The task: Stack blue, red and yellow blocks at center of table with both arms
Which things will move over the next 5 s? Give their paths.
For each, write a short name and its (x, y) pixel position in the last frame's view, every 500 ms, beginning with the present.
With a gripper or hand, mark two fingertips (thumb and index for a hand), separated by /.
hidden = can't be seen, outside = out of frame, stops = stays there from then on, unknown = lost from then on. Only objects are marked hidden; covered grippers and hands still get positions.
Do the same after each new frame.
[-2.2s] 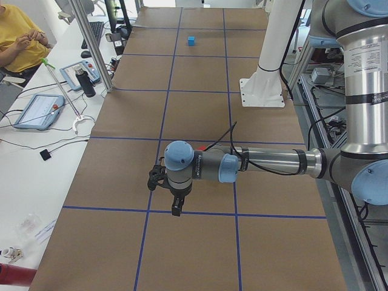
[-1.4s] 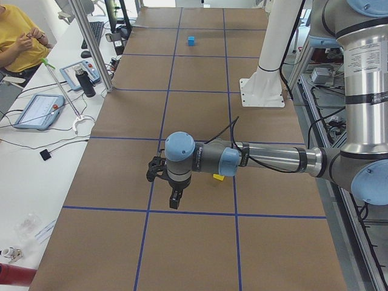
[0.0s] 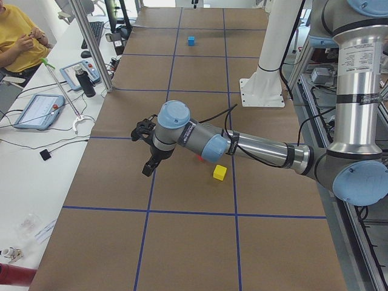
blue block: (191, 41) (191, 41) (191, 41) (191, 41) (191, 41) (185, 44) (178, 48) (180, 62) (182, 76) (183, 86) (182, 89)
robot's right gripper: (195, 10)/(193, 6) (193, 26)/(192, 21) (190, 37)/(189, 31) (192, 41)/(190, 35) (193, 44)/(191, 39) (186, 46)/(184, 42) (179, 56)/(177, 53) (180, 70)/(178, 66) (183, 87)/(183, 82) (184, 91)/(184, 86) (180, 89)/(180, 82)

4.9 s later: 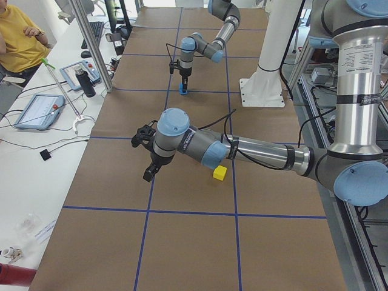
red block: hidden hidden hidden hidden hidden hidden (200, 152) (196, 146) (193, 141) (187, 121) (179, 89)
robot's left gripper: (149, 178)/(163, 162) (148, 176)/(162, 160) (156, 164)/(169, 149) (172, 150)/(184, 137) (183, 148)/(196, 138) (192, 152)/(205, 142) (197, 156)/(209, 147) (200, 155)/(208, 150) (189, 145)/(197, 139) (175, 121)/(181, 114) (177, 93)/(180, 86)
robot's right gripper: (181, 91)/(181, 85) (166, 68)/(167, 61) (161, 39)/(159, 32) (168, 17)/(163, 12) (177, 8)/(172, 4) (181, 7)/(176, 2) (182, 6)/(177, 2) (182, 6)/(177, 2) (183, 5)/(179, 1) (185, 5)/(183, 0) (189, 5)/(187, 1)

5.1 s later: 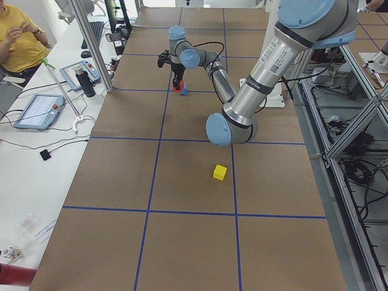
red block: (178, 86) (182, 76) (182, 77) (181, 79) (180, 82) (181, 82) (182, 82) (182, 83) (182, 83) (182, 83) hidden
robot's left gripper: (178, 91)/(180, 84) (183, 79)/(184, 74) (182, 80)/(182, 75) (180, 85)/(181, 80) (181, 86)/(182, 81) (183, 86)/(183, 81) (183, 86)/(183, 81) (183, 86)/(183, 81) (182, 86)/(183, 81) (182, 85)/(183, 76) (181, 86)/(185, 77)

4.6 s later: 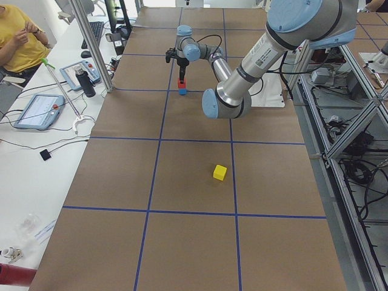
yellow block: (220, 173) (220, 173) (220, 173) (220, 173) (220, 173) (220, 173) (220, 173) (220, 172) (219, 168) (209, 142) (199, 115)
robot's left gripper: (182, 83)/(183, 75) (179, 90)/(184, 80) (173, 120)/(181, 109) (183, 159)/(192, 147) (199, 176)/(206, 161) (209, 174)/(214, 159) (214, 176)/(219, 161) (216, 177)/(222, 164) (217, 175)/(221, 167) (214, 159)/(217, 152) (196, 122)/(200, 116)

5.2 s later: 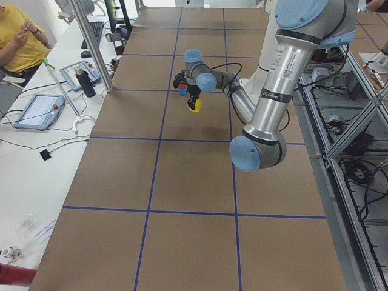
yellow block: (195, 105) (189, 89) (184, 73) (183, 74) stops
robot's left gripper: (193, 110)/(196, 104) (185, 86)/(187, 80) (183, 78)/(184, 72) (181, 78)/(182, 73) (181, 80)/(181, 75) (181, 80)/(181, 75) (181, 80)/(181, 75) (180, 80)/(181, 75) (180, 80)/(181, 74) (180, 77)/(182, 68) (173, 82)/(178, 73)

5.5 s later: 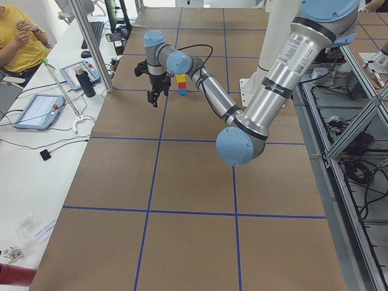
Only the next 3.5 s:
hand on the left: (25, 32)/(29, 34) (23, 29)/(27, 31) (20, 28)/(25, 30) (18, 27)/(22, 29) (16, 27)/(21, 28) stops
robot's left gripper: (155, 108)/(166, 98) (135, 158)/(150, 144) (140, 217)/(156, 198) (148, 235)/(160, 214) (157, 234)/(162, 211) (156, 231)/(162, 208) (154, 229)/(162, 206) (159, 233)/(167, 210)

